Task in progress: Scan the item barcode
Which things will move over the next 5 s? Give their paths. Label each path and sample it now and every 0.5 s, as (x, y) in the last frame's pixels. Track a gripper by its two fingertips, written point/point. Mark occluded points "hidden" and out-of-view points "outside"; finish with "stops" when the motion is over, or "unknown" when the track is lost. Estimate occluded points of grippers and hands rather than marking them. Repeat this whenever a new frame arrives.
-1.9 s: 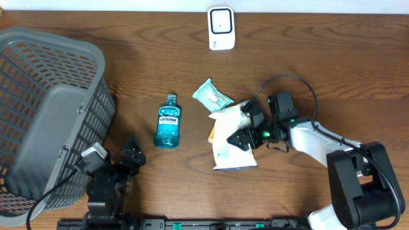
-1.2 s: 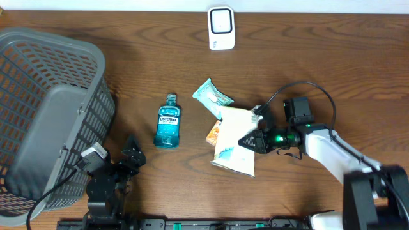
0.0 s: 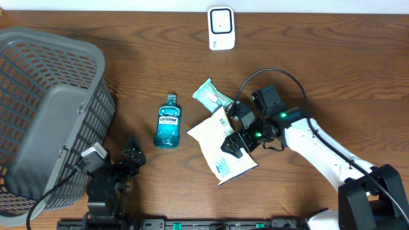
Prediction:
white snack bag: (222, 146) (222, 146) (223, 143) (227, 138) (234, 149) (247, 146) (248, 146) (241, 149) (237, 137) (249, 117) (262, 72)
right gripper: (221, 148)/(225, 144) (224, 151)/(227, 146) (227, 150)/(231, 146) (232, 144)/(235, 143) (240, 157)/(243, 157) (253, 152)/(255, 153) (254, 152)/(257, 153) (251, 157)/(253, 157) (244, 150)/(247, 148) (258, 123)/(260, 120) (271, 73)/(268, 72)

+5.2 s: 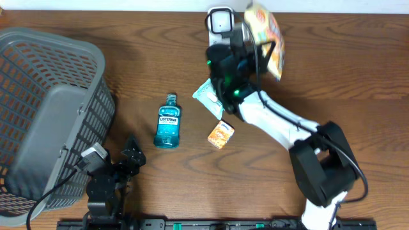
white snack bag: (264, 41) (248, 33) (236, 13) (245, 13) (251, 15) (252, 19) (284, 13) (316, 6) hidden (406, 128) (406, 128)
right gripper: (274, 42)/(271, 41) (256, 29)/(253, 29) (245, 10)/(242, 10) (252, 9)/(249, 10) (257, 11)/(254, 12) (260, 17)/(257, 18) (288, 10)/(285, 10) (316, 3)/(313, 3) outside outside (355, 45)/(359, 41)

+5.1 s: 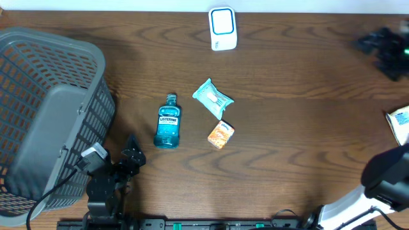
teal wipes packet: (213, 98) (213, 98) (213, 98) (212, 100) (212, 105) (211, 110) (211, 109) (212, 101) (207, 95) (206, 99) (213, 115)
small orange tissue pack: (220, 134) (220, 134) (220, 134) (220, 136) (219, 140) (218, 145) stops
right gripper: (355, 45)/(359, 41) (234, 75)/(229, 68) (210, 101)/(200, 88) (202, 111)/(192, 98) (203, 115)/(197, 104) (204, 119)/(203, 110) (207, 115)/(208, 108) (210, 104)/(212, 101) (208, 100)/(210, 98) (210, 107)/(212, 103) (222, 124)/(221, 117)

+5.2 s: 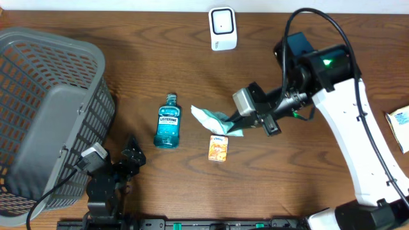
teal wipes packet: (216, 122) (220, 132) (223, 141) (223, 141) (232, 128) (240, 107) (243, 83) (242, 60) (234, 39) (230, 39) (235, 49)
right gripper: (227, 131)/(225, 122) (228, 141)/(228, 134) (228, 151)/(230, 146) (227, 150)/(230, 146) (231, 133)/(234, 130) (237, 110)/(238, 106) (240, 87)/(240, 81) (238, 65)/(238, 59) (228, 47)/(231, 42) (223, 50)/(228, 43) (229, 61)/(234, 55)

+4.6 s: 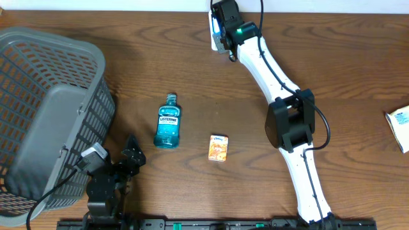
teal wipes packet: (230, 40) (236, 51) (320, 61) (344, 80) (369, 99) (383, 110) stops
small orange tissue pack: (218, 148) (218, 148) (218, 148) (218, 148) (218, 148) (218, 148) (218, 148) (218, 148) (218, 148) (222, 149) (227, 150)
right gripper: (222, 51)/(228, 45) (231, 63)/(235, 57) (308, 61)/(312, 57) (324, 56)/(329, 51) (340, 51)/(346, 44) (323, 48)/(327, 38) (250, 73)/(251, 58) (200, 118)/(203, 104) (193, 142)/(207, 136) (199, 146)/(215, 143) (208, 144)/(224, 144)

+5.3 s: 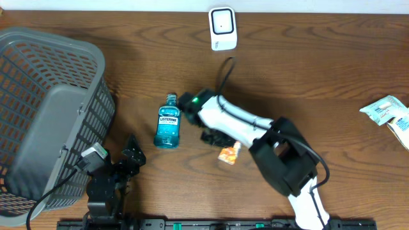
small orange tissue pack: (230, 151) (238, 148) (242, 147) (242, 147) (242, 147) (242, 147) (242, 147) (241, 147) (240, 147) (238, 146) (235, 137)
right gripper: (214, 143)/(229, 144) (239, 139)/(243, 137) (253, 125)/(250, 120) (284, 96)/(281, 88) (267, 108)/(261, 100) (260, 129)/(251, 122) (254, 141)/(247, 135) (249, 145)/(244, 140) (244, 146)/(243, 142) (242, 145)/(241, 142) (241, 138)/(240, 135)

